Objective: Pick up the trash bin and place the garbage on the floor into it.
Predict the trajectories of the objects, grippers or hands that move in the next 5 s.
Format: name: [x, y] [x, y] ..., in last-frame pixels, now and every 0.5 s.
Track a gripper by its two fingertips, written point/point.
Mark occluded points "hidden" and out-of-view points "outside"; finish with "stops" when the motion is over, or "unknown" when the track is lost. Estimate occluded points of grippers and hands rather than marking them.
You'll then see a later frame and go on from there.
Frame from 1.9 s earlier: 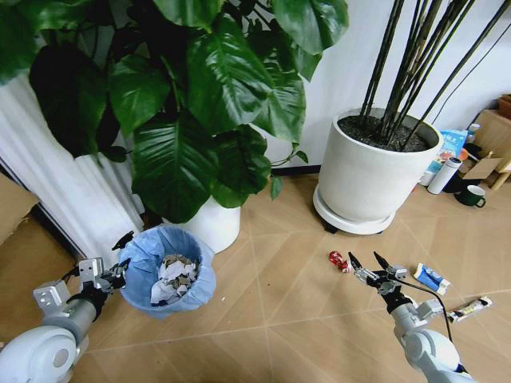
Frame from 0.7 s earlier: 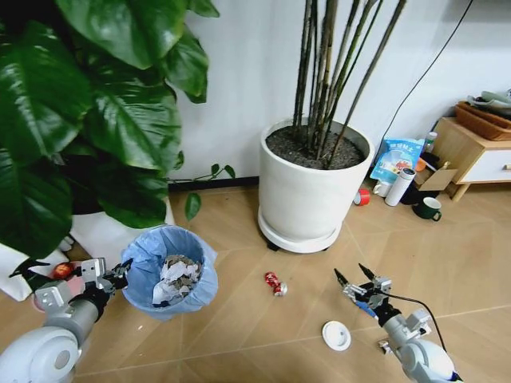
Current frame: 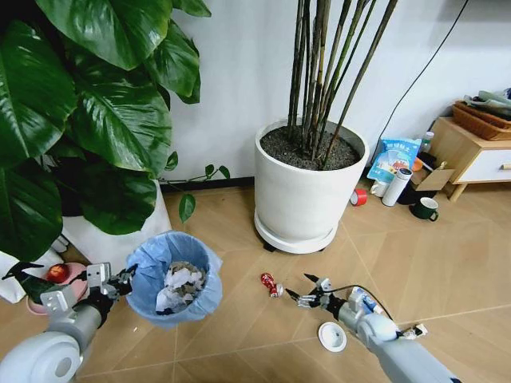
trash bin with blue liner: [173, 278] [180, 282] [179, 279] [180, 277] [190, 283] [200, 288] [202, 289] [199, 287] [197, 284] [194, 280] [188, 276]
crushed red can: [271, 285] [271, 285] [272, 284] [272, 278] [265, 258] [259, 237] [244, 243] [222, 266] [205, 283] [202, 279] [198, 275]
robot's left gripper: [135, 268]/[135, 268] [141, 268]/[141, 268] [140, 264]/[140, 264] [140, 263]/[140, 263] [149, 267]/[149, 267] [167, 271]/[167, 271] [168, 269]/[169, 269] [166, 267]/[167, 267] [163, 265]/[163, 265] [157, 261]/[158, 261] [152, 259]/[152, 259]
robot's right gripper: [302, 276]/[287, 290] [277, 269]/[262, 282] [275, 273]/[265, 281] [271, 278]/[269, 280] [281, 266]/[280, 268] [268, 235]/[267, 237] [221, 229]/[221, 232] [201, 255]/[200, 263] [215, 241]/[213, 265] [301, 250]/[286, 264] [343, 296]/[325, 306]

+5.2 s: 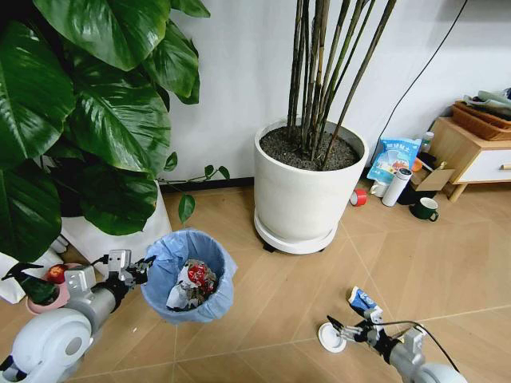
trash bin with blue liner: [188, 276] [191, 276] [189, 274] [187, 273] [183, 273] [186, 276] [194, 280] [200, 284] [203, 286] [201, 283] [199, 280]
crushed red can: [198, 275] [200, 275] [199, 273] [196, 271] [194, 272] [196, 274] [203, 278] [209, 283] [214, 285] [214, 281] [213, 279]
white plastic cup lid: [331, 337] [331, 337] [331, 337] [331, 337] [328, 337] [318, 331] [293, 283] [259, 247] [218, 244] [212, 267] [218, 281]
robot's left gripper: [152, 259]/[152, 259] [153, 259]/[153, 259] [152, 257]/[152, 257] [149, 255]/[149, 255] [145, 256]/[146, 256] [148, 259]/[148, 259] [156, 263]/[157, 263] [167, 267]/[167, 267] [169, 265]/[169, 265] [169, 262]/[169, 262] [166, 260]/[166, 260]
robot's right gripper: [346, 304]/[327, 314] [360, 324]/[339, 333] [353, 328]/[332, 336] [344, 328]/[330, 334] [333, 333]/[331, 334] [325, 328]/[325, 328] [306, 279]/[306, 279] [258, 227]/[258, 227] [211, 234]/[211, 234] [212, 246]/[211, 255] [225, 246]/[223, 268]

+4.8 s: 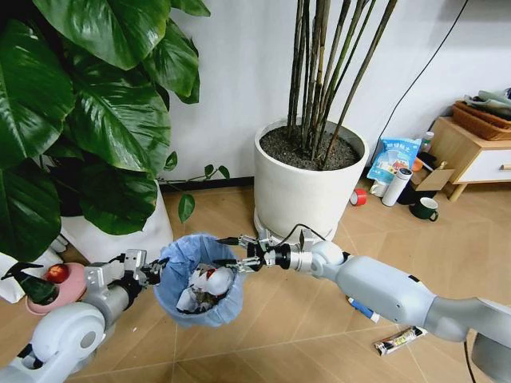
trash bin with blue liner: [199, 280] [199, 281] [193, 277] [192, 274] [190, 272] [188, 271] [189, 271] [192, 272] [201, 274] [210, 276] [207, 275]
crushed red can: [213, 278] [212, 279] [208, 274] [206, 272] [204, 270] [202, 267] [203, 269] [206, 270] [215, 271] [225, 273] [223, 272]
white plastic cup lid: [220, 281] [216, 282] [212, 278] [210, 275] [208, 273] [207, 271] [208, 272] [210, 273] [220, 275] [229, 278] [225, 283]
blue and white carton: [365, 304] [365, 304] [365, 304] [365, 304] [365, 304] [365, 304] [355, 288] [335, 272] [272, 254] [209, 235] [204, 260]
robot's left gripper: [166, 260]/[166, 260] [164, 261]/[164, 261] [158, 258]/[158, 258] [157, 257]/[157, 257] [153, 254]/[153, 254] [151, 252]/[152, 252] [151, 252]/[151, 252] [153, 255]/[153, 255] [174, 257]/[174, 257] [178, 254]/[178, 254] [177, 254]/[177, 254]
robot's right gripper: [220, 245]/[218, 262] [251, 234]/[241, 256] [333, 262]/[312, 270] [380, 291]/[354, 296] [391, 303]/[364, 305] [381, 306]/[367, 306] [375, 307]/[374, 307] [342, 279]/[342, 279] [280, 239]/[280, 239] [227, 243]/[227, 244] [223, 253]/[221, 261]

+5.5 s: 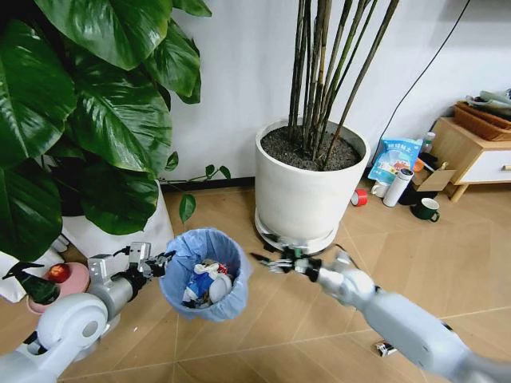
trash bin with blue liner: [204, 274] [199, 272] [198, 269] [198, 268] [197, 267] [197, 266] [196, 266] [196, 271] [201, 278] stops
crushed red can: [221, 272] [216, 269] [214, 266] [214, 265] [213, 265] [213, 264] [212, 264] [212, 268] [218, 275] stops
white plastic cup lid: [220, 289] [215, 286] [214, 283] [214, 281] [213, 281] [213, 280] [212, 279] [212, 283] [218, 292] stops
long black and white box: [401, 340] [401, 340] [401, 340] [401, 340] [401, 340] [400, 338] [398, 339] [351, 248] [255, 221] [230, 242] [205, 263]
robot's left gripper: [173, 253]/[173, 253] [167, 251]/[167, 251] [164, 249]/[164, 249] [165, 249]/[165, 249] [163, 248]/[164, 248] [162, 247]/[162, 247] [162, 248]/[162, 248] [161, 250]/[161, 250] [168, 257]/[168, 257] [175, 257]/[175, 257] [173, 254]/[173, 254]
robot's right gripper: [258, 237]/[251, 255] [363, 265]/[339, 262] [413, 329]/[387, 310] [412, 354]/[388, 330] [406, 347]/[386, 325] [402, 343]/[393, 333] [399, 341]/[399, 340] [364, 261]/[364, 261] [261, 230]/[261, 230] [214, 240]/[214, 241] [214, 245]/[213, 252]

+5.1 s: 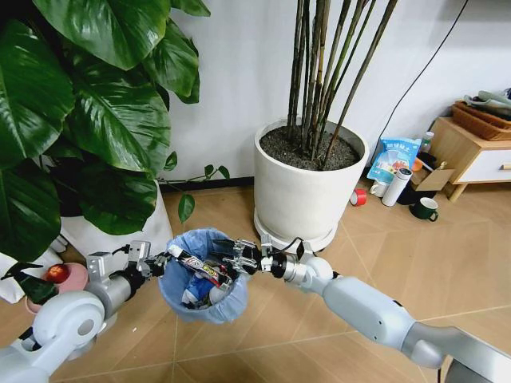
trash bin with blue liner: [204, 276] [193, 273] [180, 267] [173, 272] [164, 278] [155, 284] [153, 281] [153, 276] [153, 274] [154, 273] [158, 272]
crushed red can: [220, 273] [209, 269] [195, 263] [187, 267] [179, 272] [170, 277] [168, 274] [168, 268] [168, 267] [170, 266] [173, 265]
white plastic cup lid: [220, 290] [210, 287] [198, 280] [191, 284] [183, 290] [176, 295] [174, 292] [173, 287] [174, 285] [175, 284] [178, 283]
blue and white carton: [199, 288] [188, 285] [178, 279] [171, 285] [162, 291] [154, 298] [152, 295] [152, 290] [152, 288] [153, 288] [157, 287]
long black and white box: [200, 267] [187, 266] [173, 260] [166, 266] [157, 272] [148, 278] [145, 275] [145, 270] [145, 268] [146, 268] [150, 267]
robot's left gripper: [172, 253]/[172, 253] [159, 254]/[159, 254] [144, 252]/[144, 252] [135, 258]/[135, 258] [122, 271]/[123, 271] [114, 276]/[114, 276] [112, 271]/[113, 271] [113, 266]/[113, 266] [114, 264]/[114, 264] [115, 264]/[116, 264] [119, 262]/[119, 262]
robot's right gripper: [216, 244]/[214, 254] [271, 220]/[258, 234] [361, 243]/[338, 248] [411, 264]/[383, 264] [405, 262]/[376, 264] [400, 259]/[372, 264] [402, 259]/[374, 264] [401, 259]/[374, 263] [399, 259]/[372, 263] [397, 258]/[370, 263] [394, 259]/[367, 265]

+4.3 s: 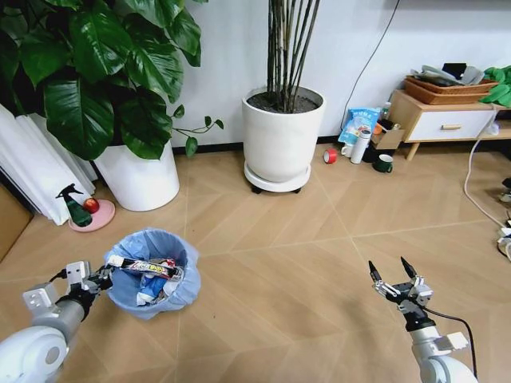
long black and white box: [145, 267] [149, 268] [151, 265] [151, 263] stops
robot's left gripper: [113, 264]/[113, 264] [119, 263]/[119, 263] [120, 261]/[120, 261] [119, 259]/[119, 259] stops

